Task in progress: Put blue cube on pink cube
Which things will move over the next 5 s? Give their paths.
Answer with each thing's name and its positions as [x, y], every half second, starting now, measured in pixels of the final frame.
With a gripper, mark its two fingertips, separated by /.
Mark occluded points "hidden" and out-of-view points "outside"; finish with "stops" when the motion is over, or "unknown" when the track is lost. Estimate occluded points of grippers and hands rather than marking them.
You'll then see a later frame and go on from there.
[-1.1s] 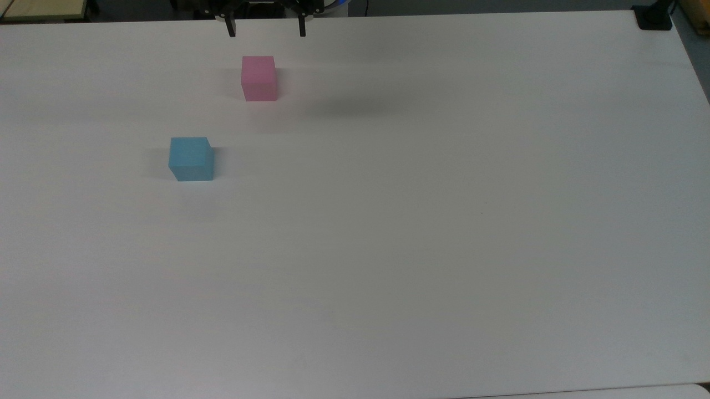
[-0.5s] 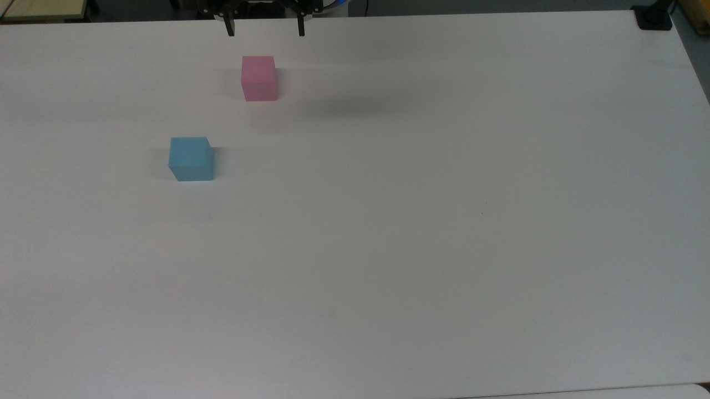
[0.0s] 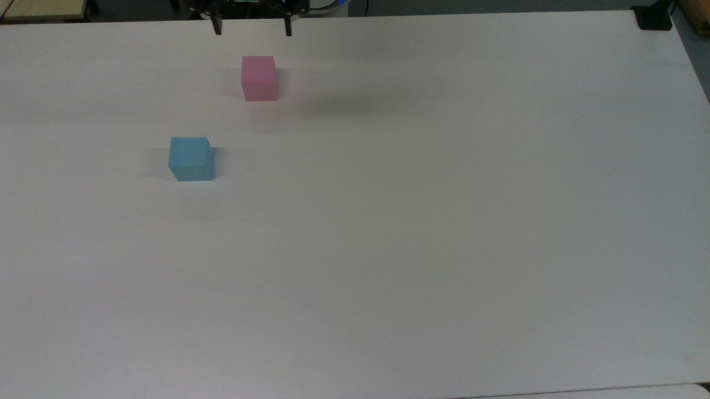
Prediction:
blue cube: [191, 158] [191, 158] [191, 158] [191, 158] [191, 158] [191, 158] [191, 158] [190, 159] [184, 149] [175, 110] [188, 79]
gripper: [222, 34]/[285, 36] [163, 27]/[224, 29] [129, 44]/[189, 47] [124, 54]/[183, 58] [131, 82]/[188, 86] [158, 134]/[208, 137] [166, 154]/[214, 156] [177, 168]/[214, 169] [175, 167]/[207, 168] [158, 107]/[196, 107] [170, 93]/[209, 93]

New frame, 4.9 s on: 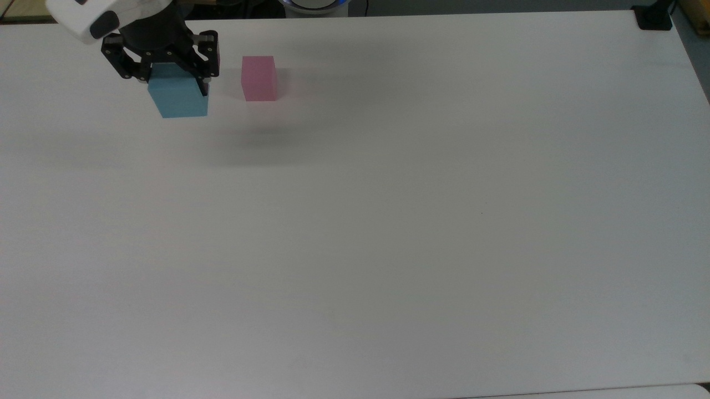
blue cube: [177, 90] [230, 36] [252, 2] [255, 21] [258, 46] [258, 58] stops
gripper: [163, 95]/[203, 95] [217, 46]/[254, 43] [240, 9]/[276, 7] [249, 43]/[282, 43] [254, 61]/[285, 61] [252, 73]/[282, 73] [251, 73]/[281, 74] [237, 65]/[282, 66] outside/[263, 0] outside [227, 36]/[290, 38]

